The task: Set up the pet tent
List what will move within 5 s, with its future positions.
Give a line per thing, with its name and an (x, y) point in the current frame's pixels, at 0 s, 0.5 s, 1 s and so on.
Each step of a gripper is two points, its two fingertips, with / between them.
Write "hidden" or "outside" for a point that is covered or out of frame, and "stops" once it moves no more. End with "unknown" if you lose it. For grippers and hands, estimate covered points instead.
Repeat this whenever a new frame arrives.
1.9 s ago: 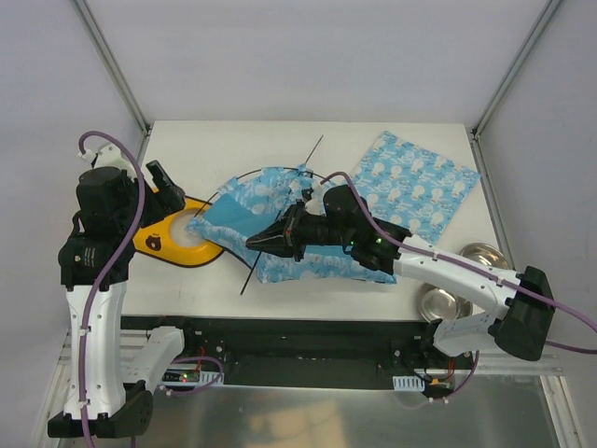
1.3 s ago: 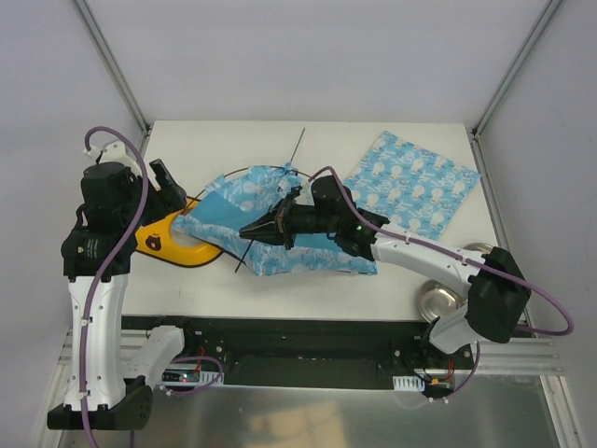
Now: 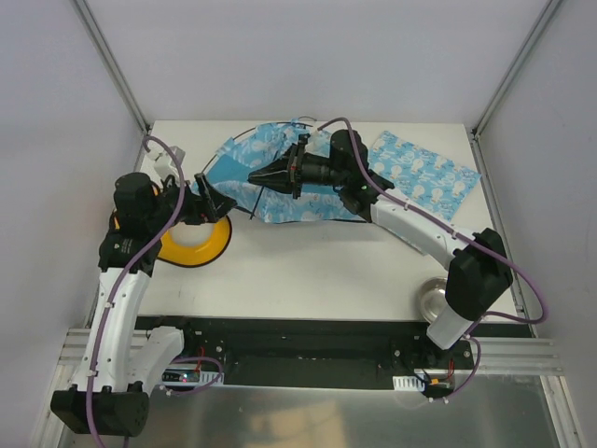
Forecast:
blue patterned pet tent with black poles: (285, 175) (283, 168) (285, 166) (287, 164) (290, 162) (291, 160) (292, 159) (295, 163) (302, 174) (304, 169) (300, 156)
robot's left gripper: (214, 199)/(235, 199) (251, 196)/(273, 206) (262, 195)/(273, 200) (263, 198)/(264, 199) (259, 205)/(260, 205) (257, 206)/(258, 206) (255, 200)/(256, 200) (252, 204)/(253, 204) (253, 199)/(253, 199) (255, 201)/(256, 200) (258, 202)/(259, 202)
robot's right gripper: (250, 177)/(250, 179) (251, 160)/(251, 162) (252, 158)/(252, 160) (255, 162)/(255, 163) (266, 158)/(266, 159) (269, 156)/(269, 157) (267, 161)/(267, 162) (262, 170)/(267, 176) (257, 199)/(266, 205) (259, 200)/(262, 202) (261, 198)/(263, 199)

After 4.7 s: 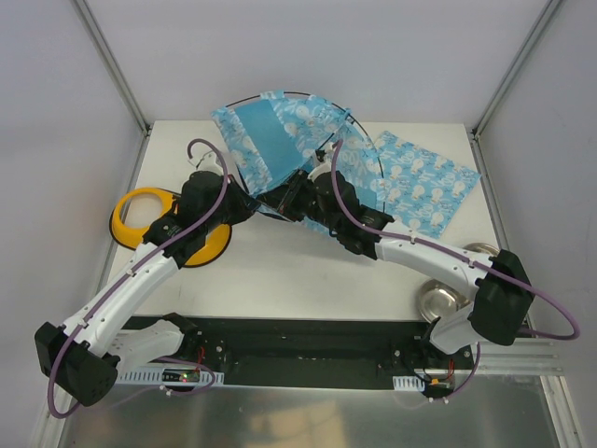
blue patterned pet tent with black poles: (304, 164) (298, 151) (289, 149) (289, 151) (298, 156) (306, 167) (314, 173) (313, 166) (314, 159) (316, 155) (316, 153)
robot's left gripper: (256, 201)/(257, 201) (260, 203)/(260, 203) (268, 209)/(269, 209) (270, 207)/(271, 207) (277, 192)/(278, 192) (279, 197)/(280, 197) (281, 201)/(282, 201) (281, 202)/(282, 202) (284, 205)/(285, 205) (280, 208)/(281, 209) (278, 208)/(279, 208)
robot's right gripper: (259, 198)/(261, 199) (273, 196)/(274, 197) (284, 170)/(285, 171) (275, 178)/(276, 179) (288, 180)/(289, 181) (283, 221)/(284, 222) (265, 241)/(265, 241) (268, 219)/(269, 219) (288, 177)/(288, 178) (290, 167)/(290, 167) (290, 160)/(290, 160)

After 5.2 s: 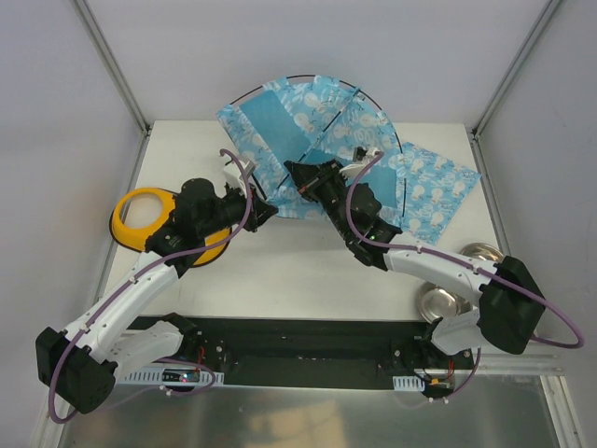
blue patterned pet tent with black poles: (315, 151) (311, 152) (310, 153) (310, 153) (311, 154) (312, 154) (310, 153) (308, 154) (304, 154) (304, 158) (305, 173)
robot's left gripper: (277, 207)/(278, 207) (277, 207)/(278, 207) (279, 208)/(280, 209) (283, 211)/(284, 212) (284, 214)/(284, 214) (285, 216)/(286, 216) (284, 215)/(284, 215) (282, 219)/(283, 220) (275, 215)/(280, 219) (254, 200)/(273, 212) (247, 173)/(272, 172)
robot's right gripper: (289, 162)/(289, 162) (285, 168)/(285, 168) (277, 178)/(277, 178) (279, 176)/(280, 176) (275, 179)/(276, 179) (277, 179)/(277, 179) (276, 179)/(277, 179) (271, 184)/(272, 184) (268, 189)/(268, 189) (266, 203)/(267, 203) (269, 233)/(270, 233)

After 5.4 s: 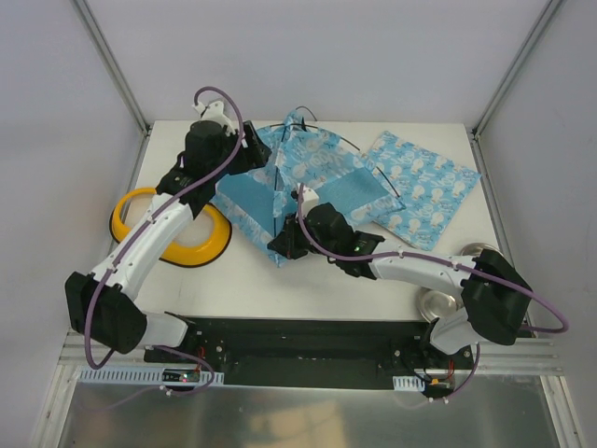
blue patterned pet tent with black poles: (303, 189) (303, 200) (303, 208) (306, 213) (311, 217) (268, 266) (248, 286) (244, 289) (244, 289) (245, 291) (255, 293)
robot's left gripper: (245, 155)/(270, 150) (278, 157)/(293, 156) (291, 163)/(310, 165) (299, 170)/(317, 174) (305, 177)/(323, 183) (306, 185)/(313, 187) (291, 178)/(304, 182) (234, 163)/(260, 166) (225, 181)/(252, 182) (225, 185)/(252, 187) (220, 180)/(248, 181)
robot's right gripper: (270, 245)/(271, 244) (274, 259)/(276, 258) (276, 265)/(279, 264) (271, 264)/(282, 259) (279, 252)/(301, 246) (335, 223)/(360, 228) (340, 219)/(365, 223) (286, 197)/(304, 199) (256, 214)/(267, 215) (254, 229)/(257, 230) (265, 232)/(265, 232)

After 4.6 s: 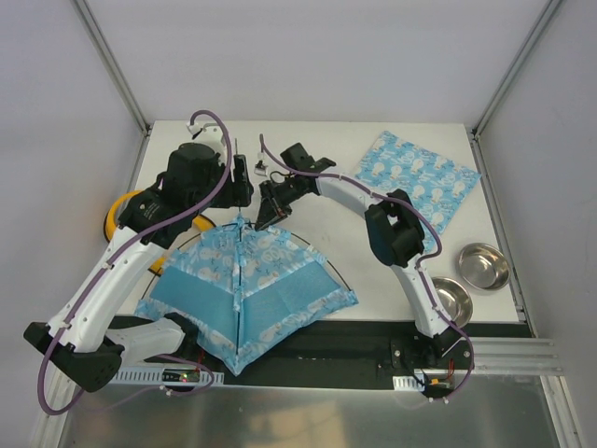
blue patterned pet tent with black poles: (245, 291) (257, 294) (280, 257) (294, 225) (315, 195) (294, 169) (299, 159) (303, 156) (312, 148) (317, 149) (321, 159)
blue patterned square mat: (407, 190) (407, 190) (407, 190) (407, 190) (407, 190) (407, 190) (407, 190) (407, 190) (407, 190) (410, 199) (416, 214)
robot's left gripper: (224, 186)/(252, 188) (218, 177)/(246, 179) (211, 176)/(240, 178) (214, 180)/(242, 181) (223, 184)/(251, 185) (237, 202)/(264, 204) (243, 203)/(270, 205) stops
robot's right gripper: (256, 230)/(258, 230) (269, 229)/(269, 229) (300, 198)/(300, 197) (322, 178)/(323, 178) (358, 164)/(358, 164) (315, 163)/(327, 176) (339, 181)/(365, 195) (360, 241)/(384, 234) (372, 238)/(375, 236) (362, 222)/(363, 222) (368, 241)/(369, 241)

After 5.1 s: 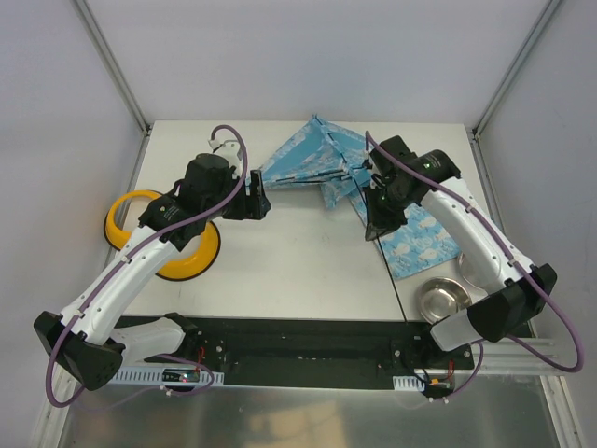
blue patterned pet tent with black poles: (322, 161) (321, 156) (312, 156) (307, 149) (302, 138) (297, 124) (299, 116) (306, 119) (309, 119) stops
blue patterned square mat: (417, 217) (417, 216) (418, 216) (419, 216) (419, 216) (420, 218) (422, 217) (422, 213) (424, 212) stops
robot's left gripper: (243, 202)/(269, 205) (244, 204)/(270, 205) (244, 203)/(270, 204) (246, 199)/(272, 201) (258, 197)/(283, 201) (297, 198)/(314, 207) (305, 210)/(307, 210) (294, 209)/(295, 209) (302, 196)/(303, 196) (290, 199)/(300, 201) (295, 214)/(300, 216)
robot's right gripper: (370, 238)/(371, 238) (363, 236)/(365, 236) (347, 231)/(348, 231) (337, 212)/(338, 212) (333, 199)/(334, 199) (310, 159)/(311, 159) (302, 150)/(302, 150) (297, 155)/(306, 160) (289, 178)/(294, 180) (290, 181)/(291, 181) (295, 179)/(295, 180)

